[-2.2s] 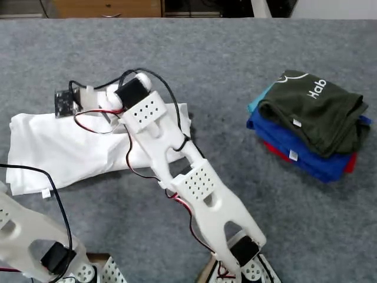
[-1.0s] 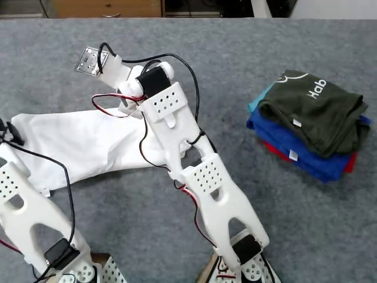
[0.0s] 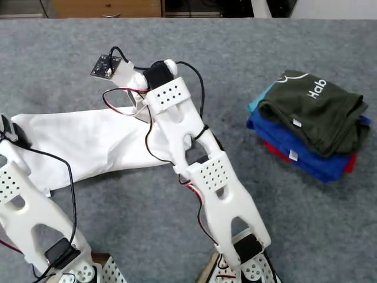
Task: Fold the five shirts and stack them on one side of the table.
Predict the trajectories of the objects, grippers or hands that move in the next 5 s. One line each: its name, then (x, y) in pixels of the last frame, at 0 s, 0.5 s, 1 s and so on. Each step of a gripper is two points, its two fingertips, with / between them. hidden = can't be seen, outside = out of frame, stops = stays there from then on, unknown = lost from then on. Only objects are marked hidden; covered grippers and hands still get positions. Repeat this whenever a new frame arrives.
white shirt: (98, 144) (93, 144) (87, 144) (77, 144) (82, 143) (96, 141) (108, 141) stops
left gripper: (31, 147)/(18, 160) (24, 148)/(16, 157) (16, 149)/(13, 153) (7, 146)/(5, 149) (39, 130)/(35, 132) (93, 123)/(89, 123) (141, 126)/(137, 126) (143, 120)/(138, 120) (129, 103)/(119, 105) (25, 122)/(19, 126) outside
right gripper: (165, 122)/(161, 126) (163, 111)/(160, 115) (165, 102)/(161, 106) (179, 103)/(174, 107) (193, 103)/(188, 105) (199, 100)/(195, 103) (201, 98)/(196, 100) (201, 98)/(196, 100) (203, 98)/(198, 100) (189, 102)/(184, 105) (127, 136)/(124, 140)

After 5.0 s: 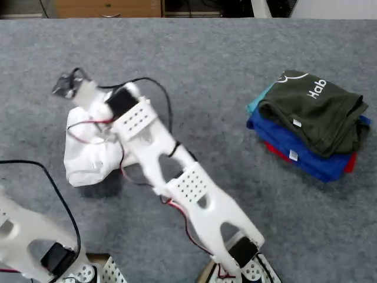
white shirt: (107, 140) (107, 140) (107, 141) (108, 142) (109, 144) stops
right gripper: (127, 136)/(124, 140) (102, 145)/(100, 150) (117, 139)/(114, 144) (137, 142)/(133, 146) (155, 147)/(151, 152) (137, 140)/(133, 144) (127, 137)/(124, 141) (132, 144)/(129, 148) (137, 149)/(135, 153) stops

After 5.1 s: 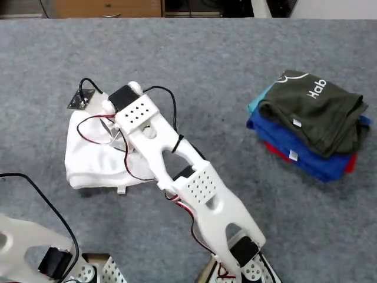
left gripper: outside outside outside outside outside (94, 118)/(86, 120) (79, 113)/(73, 117) (62, 102)/(53, 106) (30, 104)/(24, 108) outside outside
right gripper: (138, 149)/(135, 153) (147, 160)/(143, 164) (156, 161)/(152, 164) (164, 149)/(160, 153) (174, 122)/(170, 125) (197, 117)/(193, 120) (196, 119)/(192, 122) (196, 117)/(191, 120) (197, 129)/(192, 132) (190, 145)/(178, 150) (176, 158)/(152, 165)

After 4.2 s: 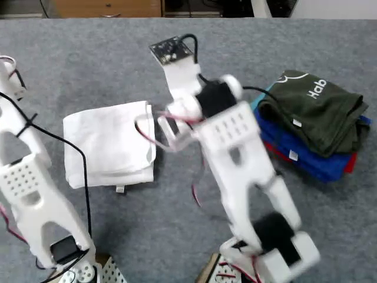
white shirt: (110, 146) (110, 146) (110, 146) (110, 144) (113, 139) (128, 125) (174, 108) (236, 94) (297, 80) (301, 89) (304, 100)
right gripper: (199, 138)/(193, 141) (185, 150)/(167, 156) (171, 163)/(141, 171) (165, 160)/(136, 174) (161, 154)/(147, 165) (164, 138)/(158, 141) (204, 117)/(199, 119) (264, 101)/(260, 101) (325, 84)/(320, 83) (336, 97)/(329, 93) (344, 111)/(330, 100)

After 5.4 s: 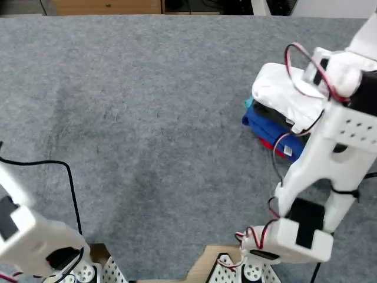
white shirt: (304, 100) (304, 100) (304, 100) (304, 100) (304, 100) (304, 100) (304, 100) (307, 103) (312, 106) stops
left gripper: outside outside outside (81, 208)/(75, 209) (86, 213)/(80, 214) stops
right gripper: (330, 104)/(319, 96) (306, 134)/(297, 129) (282, 165)/(275, 163) (257, 196)/(253, 196) (254, 205)/(250, 206) (253, 210)/(248, 211) stops

